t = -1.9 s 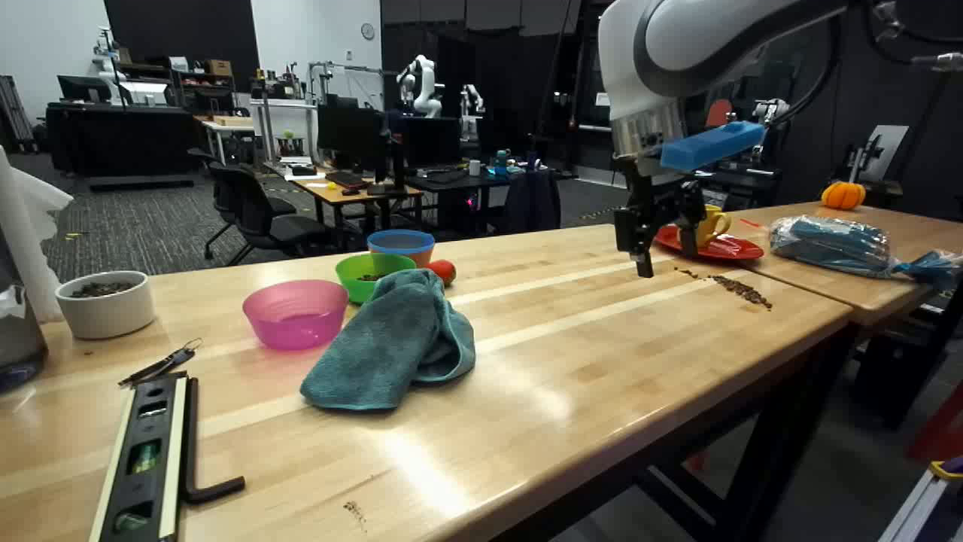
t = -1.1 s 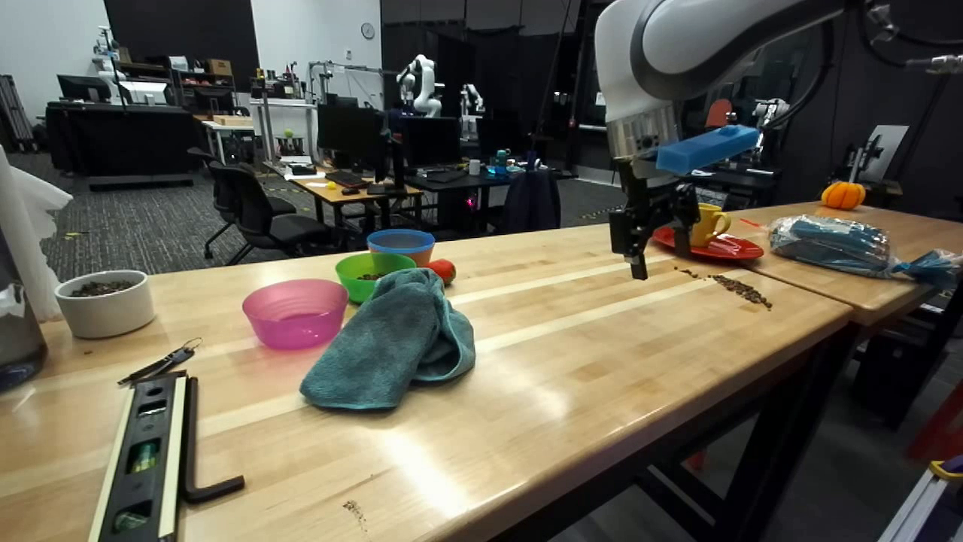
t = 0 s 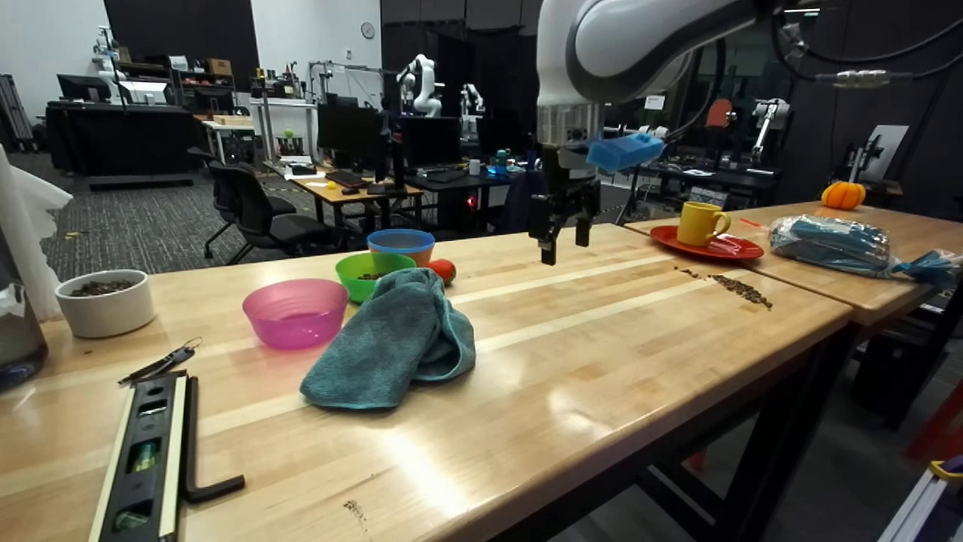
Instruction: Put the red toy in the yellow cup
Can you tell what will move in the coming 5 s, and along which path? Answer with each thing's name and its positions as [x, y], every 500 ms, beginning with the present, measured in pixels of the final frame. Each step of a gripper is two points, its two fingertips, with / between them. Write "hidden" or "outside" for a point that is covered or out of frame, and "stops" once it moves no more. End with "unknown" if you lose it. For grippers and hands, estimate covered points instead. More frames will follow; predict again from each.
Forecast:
red toy: [441, 273] [441, 273] [441, 273] [441, 273] [441, 273] [441, 273] [442, 273] [445, 272] [469, 258] [511, 245] [560, 227]
gripper: [581, 250]/[551, 267] [525, 248]/[499, 263] [481, 257]/[459, 274] [462, 267]/[446, 289] [453, 267]/[441, 290] [449, 265]/[438, 287] [441, 273]/[434, 286] [448, 276]/[441, 288] [472, 265]/[463, 276] [513, 252]/[503, 262] [569, 235]/[556, 243]

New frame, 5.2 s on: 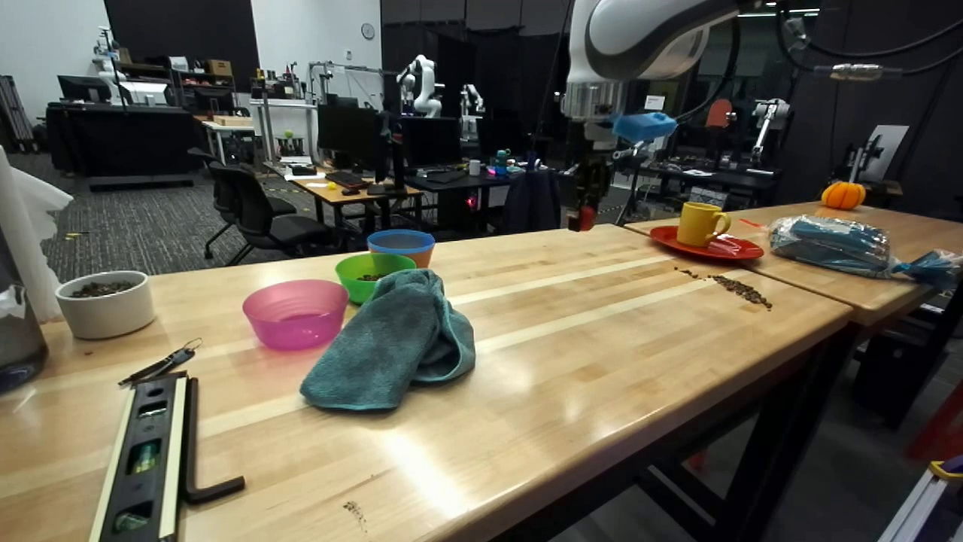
red toy: [581, 218] [626, 204] [662, 193] [682, 175] [683, 166] [691, 170] [697, 175] [701, 181] [703, 187] hidden hidden
gripper: [588, 227]/[574, 233] [634, 213]/[619, 218] [672, 204]/[656, 207] [690, 183]/[673, 184] [691, 173]/[673, 175] [700, 179]/[682, 181] [708, 184]/[690, 185] [713, 188]/[695, 190] [716, 194]/[697, 195] [717, 197]/[695, 199] [724, 191]/[689, 194]

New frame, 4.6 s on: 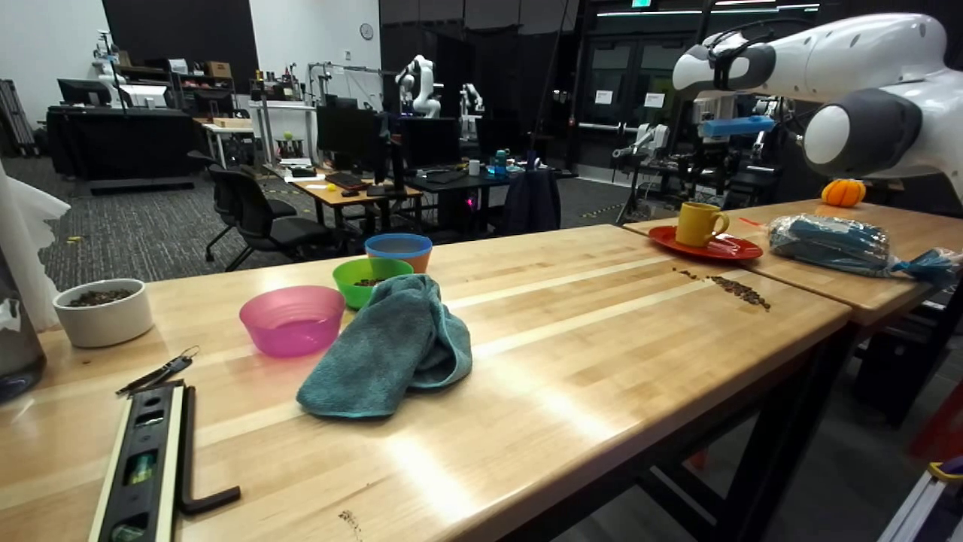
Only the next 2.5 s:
gripper: [719, 196]/[693, 198] [722, 189]/[688, 192] [704, 177]/[671, 178] [682, 169]/[650, 170] [675, 169]/[643, 169] [692, 173]/[661, 172]

